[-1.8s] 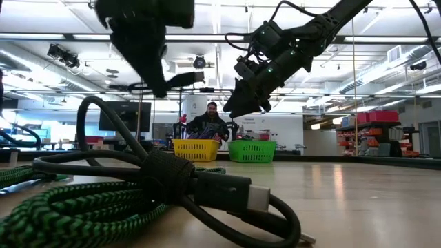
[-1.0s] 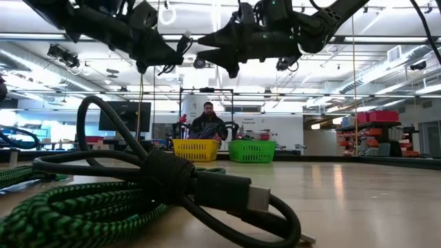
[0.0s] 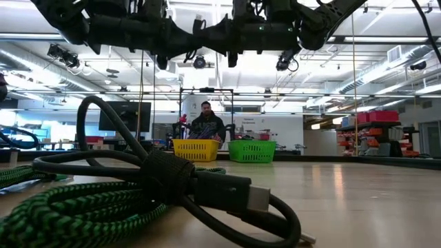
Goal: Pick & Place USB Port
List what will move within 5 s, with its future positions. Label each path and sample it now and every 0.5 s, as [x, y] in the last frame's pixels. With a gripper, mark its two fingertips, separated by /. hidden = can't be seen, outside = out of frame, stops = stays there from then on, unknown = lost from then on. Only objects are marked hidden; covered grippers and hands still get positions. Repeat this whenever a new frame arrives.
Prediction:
short black USB cable: [196, 39] [196, 39] [200, 47] [209, 74] [245, 116] [260, 130] [258, 136] [257, 142] hidden hidden hidden
robot's left gripper: [204, 42]/[204, 41] [204, 44]/[204, 38] [203, 49]/[204, 43] [194, 72]/[199, 64] [190, 86]/[194, 79] [190, 86]/[194, 79] [189, 86]/[194, 79] [189, 86]/[194, 79] [189, 86]/[194, 79] [185, 96]/[186, 86] [184, 96]/[186, 86]
robot's right gripper: [194, 35]/[194, 37] [194, 38]/[194, 38] [198, 46]/[198, 46] [212, 78]/[212, 78] [245, 116]/[245, 116] [261, 130]/[261, 130] [261, 131]/[262, 131] [259, 130]/[264, 131] [250, 123]/[256, 126] [232, 107]/[233, 117] [247, 81]/[244, 98]

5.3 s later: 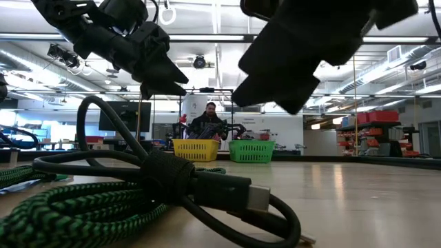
black USB cable with strap: [172, 179] [170, 180] [168, 180] [171, 180] [183, 187] [195, 157] [222, 77] [234, 80] [246, 109] [251, 128] [252, 137]
green braided cable: [107, 207] [106, 207] [105, 207] [102, 208] [103, 208] [109, 206] [123, 202] stops
robot's right gripper: [245, 75]/[239, 104] [189, 72]/[187, 136] [169, 133]/[177, 173] [172, 136]/[178, 166] [190, 175]/[195, 187] [180, 219]/[183, 220] [218, 94]/[218, 96] [234, 85]/[234, 85] [246, 110]/[246, 110] [254, 132]/[254, 132] [250, 133]/[257, 134]

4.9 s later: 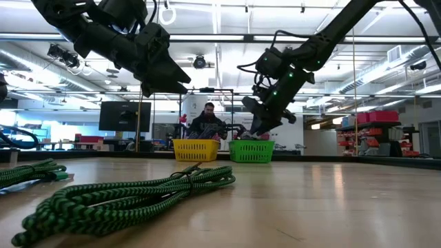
green braided cable: [25, 174] [25, 174] [25, 174] [25, 174] [12, 179] [12, 179] [10, 184] [20, 180] [105, 96] [149, 95] [166, 104]
robot's left gripper: [188, 91]/[190, 81] [187, 92]/[189, 83] [140, 107]/[119, 97] [95, 150]/[50, 152] [104, 144]/[54, 146] [48, 121]/outside [19, 201]/outside outside [95, 99]/[92, 99] [150, 94]/[150, 94] [175, 94]/[176, 93]
robot's right gripper: [251, 133]/[257, 135] [223, 101]/[227, 108] [210, 81]/[211, 90] [210, 86]/[211, 94] [213, 91]/[214, 98] [215, 97]/[217, 103] [216, 97]/[218, 104] [216, 98]/[218, 104] [223, 110]/[226, 114] [229, 116]/[232, 120] [224, 110]/[226, 114]

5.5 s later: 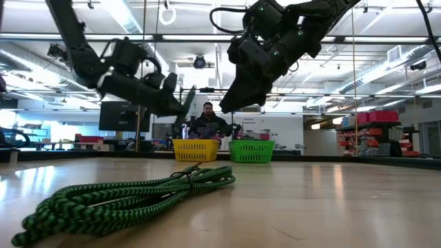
green braided cable: [183, 114] [185, 123] [188, 132] [191, 139] [193, 141] [193, 141] [193, 141] [193, 141] [193, 141] hidden hidden
green braided cable: [123, 202] [123, 202] [123, 202] [123, 202] [123, 202] [123, 202] [123, 202] [123, 202] [123, 202] [124, 201] [131, 189]
robot's left gripper: [187, 112]/[188, 111] [198, 123]/[199, 122] [193, 138]/[194, 137] [190, 137]/[197, 133] [208, 116]/[211, 107] [222, 114]/[221, 98] [187, 159]/[194, 140] [151, 144]/[159, 132] [165, 141]/[180, 123] [169, 186]/[193, 166] [200, 184]/[203, 182]
robot's right gripper: [221, 107]/[224, 111] [217, 100]/[218, 105] [217, 100]/[218, 105] [217, 100]/[218, 105] [217, 102]/[219, 106] [241, 125]/[243, 127] [252, 133]/[255, 132] [253, 136]/[255, 135] [273, 160]/[274, 158] [265, 157]/[267, 155] [265, 156]/[267, 155]

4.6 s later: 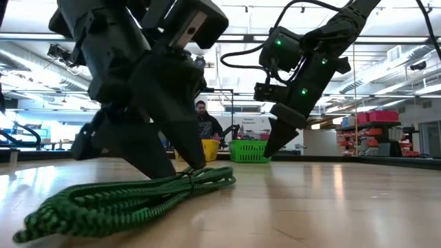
green braided cable: [124, 201] [132, 186] [150, 126] [161, 86] [179, 93] [188, 104] [198, 115] [196, 115] [198, 116] [203, 131] [206, 135]
robot's left gripper: [174, 191]/[198, 171] [203, 183]/[205, 182] [209, 96]/[209, 95] [170, 74]/[170, 74] [188, 71]/[188, 70] [194, 87]/[194, 87] [200, 102]/[201, 102] [198, 100]/[198, 100] [201, 104]/[201, 104] [205, 120]/[205, 120] [208, 124]/[209, 123]
robot's right gripper: [265, 157]/[267, 155] [265, 156]/[267, 155] [265, 156]/[267, 154] [259, 152]/[262, 151] [249, 145]/[253, 145] [238, 136]/[243, 138] [238, 136]/[242, 137] [234, 131]/[239, 133] stops

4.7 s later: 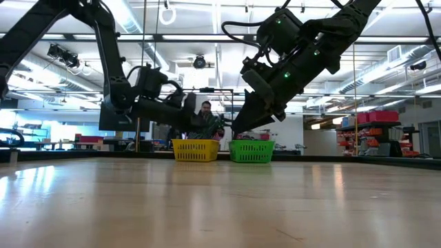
robot's left gripper: [209, 125]/[209, 125] [209, 120]/[210, 118] [206, 67]/[204, 63] [145, 67]/[145, 67] [133, 113]/[133, 113] [124, 116]/[124, 116] [110, 131]/[110, 130] [106, 128]/[105, 127] [102, 59]/[100, 57] [67, 10]/[62, 7] [69, 11]/[64, 8]
robot's right gripper: [232, 129]/[237, 132] [232, 129]/[237, 132] [235, 133]/[239, 134] [250, 98]/[254, 99] [293, 75]/[296, 81] [317, 81]/[316, 89] [326, 100]/[324, 107] [325, 99]/[324, 106] [330, 60]/[328, 70] [359, 6]/[352, 20] [359, 3]/[352, 17]

